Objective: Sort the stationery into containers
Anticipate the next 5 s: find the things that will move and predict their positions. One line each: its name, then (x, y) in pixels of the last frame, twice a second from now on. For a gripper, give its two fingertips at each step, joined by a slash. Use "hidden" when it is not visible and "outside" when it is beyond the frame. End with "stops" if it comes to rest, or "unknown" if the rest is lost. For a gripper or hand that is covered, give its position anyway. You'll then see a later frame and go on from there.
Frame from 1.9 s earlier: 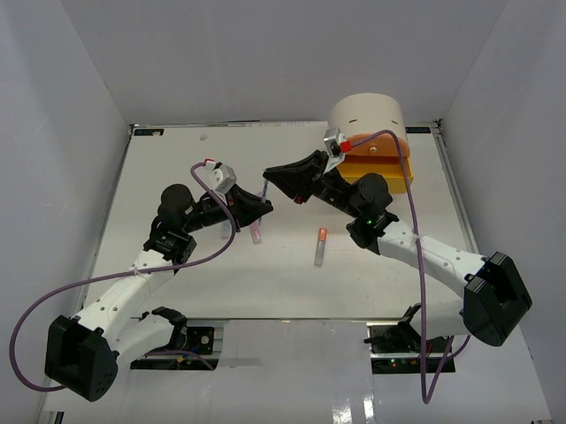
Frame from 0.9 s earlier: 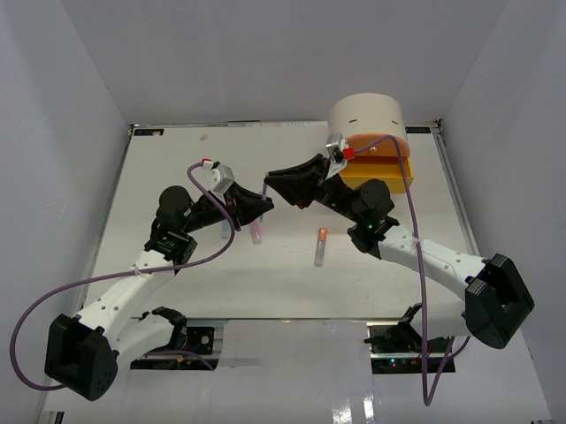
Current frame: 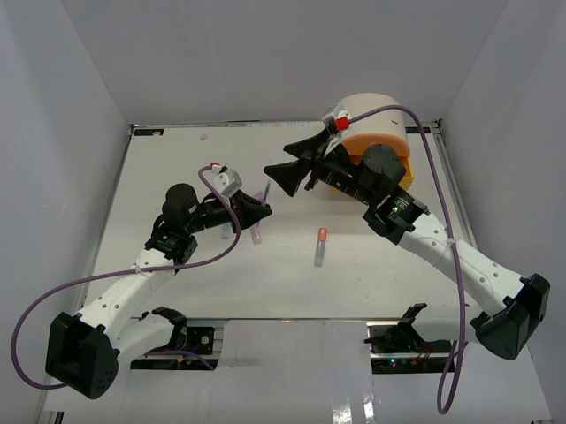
thin blue pen: (264, 201) (263, 202) (263, 202) (261, 201) (261, 199) (260, 197) (260, 195) (265, 202) (291, 205) (347, 180) (376, 162)
robot's left gripper: (271, 208)/(272, 210) (270, 208)/(271, 210) (270, 209)/(271, 211) (268, 207)/(270, 209) (266, 203)/(268, 205) (266, 198)/(268, 200) (266, 197)/(268, 198) (269, 202)/(270, 204) (269, 195)/(279, 212) (249, 187)/(270, 199) (236, 187)/(259, 195)
robot's right gripper: (264, 167)/(283, 148) (257, 182)/(268, 172) (258, 180)/(259, 179) (256, 181)/(257, 180) (256, 180)/(257, 179) (257, 176)/(258, 175) (257, 174)/(258, 174) (261, 178)/(262, 177) (277, 186)/(278, 186) (357, 155)/(358, 154) (390, 141)/(392, 142)

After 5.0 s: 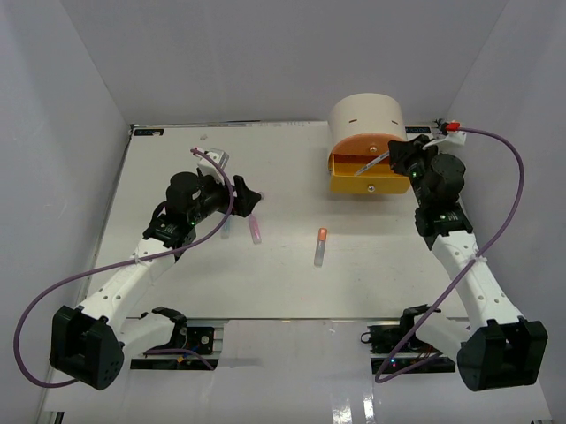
thin blue pen: (376, 162) (376, 167) (366, 173) hidden hidden hidden hidden hidden hidden hidden hidden
yellow drawer: (371, 175) (371, 175) (371, 175) (371, 175) (371, 175) (371, 173) (370, 169) (369, 163) (368, 160) stops
robot's left gripper: (236, 187)/(260, 195) (234, 189)/(258, 196) (233, 188)/(257, 195) (216, 188)/(244, 191) stops
robot's right gripper: (391, 141)/(392, 142) (378, 146)/(388, 150) (378, 153)/(405, 158) (374, 189)/(401, 193) (362, 195)/(381, 197) (366, 186)/(372, 186) (365, 180)/(371, 181) (362, 170)/(371, 172) (355, 163)/(373, 167) (352, 158)/(373, 161) (354, 169)/(377, 172)

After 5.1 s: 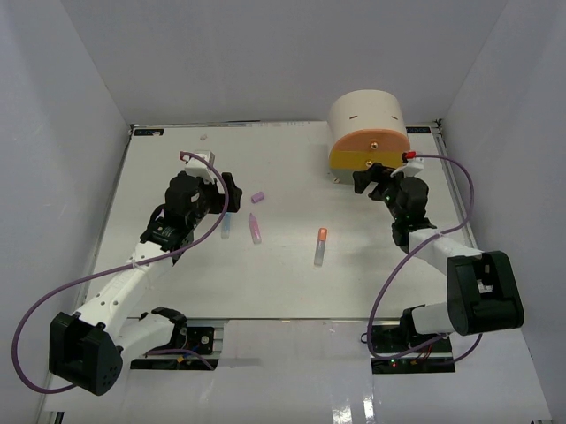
grey-green drawer: (364, 174) (364, 174) (364, 174) (364, 174) (364, 174) (365, 178) (365, 185) stops
robot's right gripper: (356, 172)/(379, 176) (358, 180)/(378, 188) (356, 181)/(370, 189) (356, 175)/(367, 181) (359, 177)/(363, 179) (360, 184)/(364, 186) (362, 198)/(366, 200) (358, 198)/(371, 206) (341, 210)/(364, 212) (310, 240)/(334, 235) (320, 242)/(323, 241)

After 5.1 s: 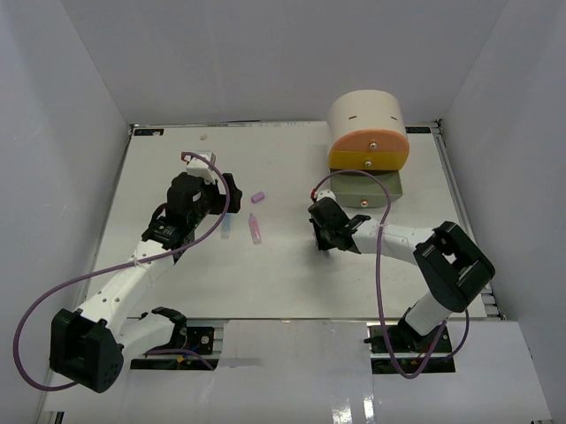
orange-capped highlighter: (320, 243) (348, 188) (367, 180) (372, 179) (369, 183) (361, 184) stops
robot's left gripper: (212, 190)/(240, 191) (212, 190)/(240, 191) (212, 190)/(240, 191) (212, 190)/(240, 191) (212, 190)/(240, 191) (212, 190)/(239, 192) (208, 206)/(236, 203) (210, 219)/(236, 214) (213, 222)/(236, 217) (219, 224)/(231, 221) (227, 223)/(233, 222)
robot's right gripper: (320, 241)/(323, 240) (342, 182)/(348, 184) (367, 174)/(371, 178) (375, 174)/(378, 179) (372, 175)/(377, 184) (364, 164)/(379, 183) (360, 177)/(383, 182) (356, 216)/(377, 213) stops

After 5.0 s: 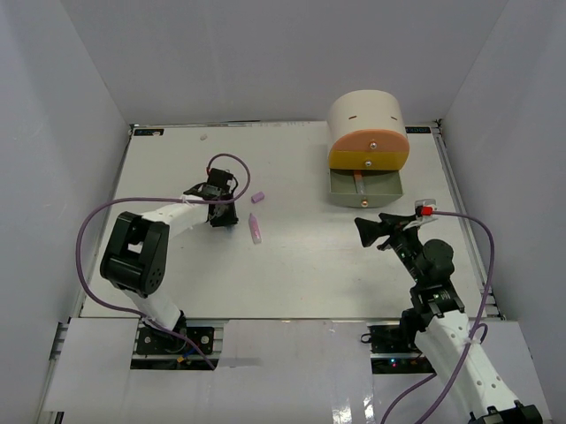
blue highlighter: (228, 220) (248, 218) (269, 215) (288, 213) (288, 215) (287, 216) (319, 200) (353, 184) (364, 181) hidden hidden
robot's left gripper: (227, 223)/(233, 222) (256, 202)/(261, 205) (282, 212)/(285, 219) (283, 213)/(286, 221) (283, 214)/(286, 221) (283, 216)/(286, 224) (274, 201)/(288, 227) (241, 190)/(266, 200) (229, 192)/(256, 198) (227, 192)/(254, 197) (223, 193)/(250, 195)
robot's right gripper: (356, 218)/(378, 214) (341, 198)/(363, 191) (305, 206)/(322, 198) (295, 212)/(308, 206) (292, 211)/(300, 208) (292, 209)/(295, 207) (309, 198)/(312, 197) (366, 176)/(370, 177) (367, 171)/(371, 173) (371, 167)/(385, 172) (356, 172)/(384, 172)

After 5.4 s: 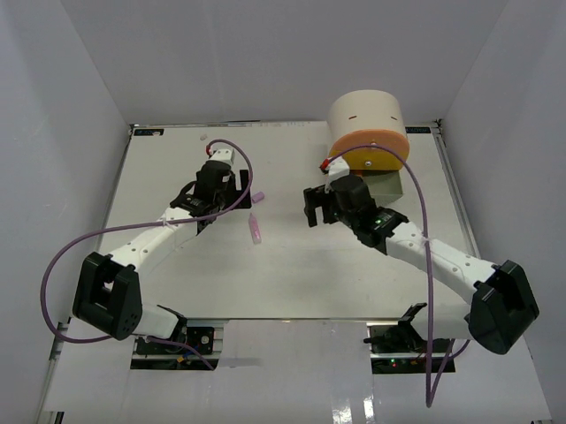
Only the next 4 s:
pink highlighter: (255, 229) (255, 229) (255, 229) hidden hidden (268, 201) (277, 199) stops
robot's left gripper: (219, 196)/(247, 196) (226, 213)/(252, 209) (240, 239)/(264, 237) (247, 237)/(262, 236) (252, 240)/(259, 239) (266, 215)/(272, 216) (275, 212)/(280, 214) stops
robot's right gripper: (306, 209)/(332, 199) (295, 228)/(320, 216) (308, 230)/(334, 220) (311, 231)/(338, 222) (310, 229)/(336, 220) (297, 225)/(319, 216) (282, 207)/(301, 200) (275, 202)/(287, 197) (275, 201)/(278, 199)

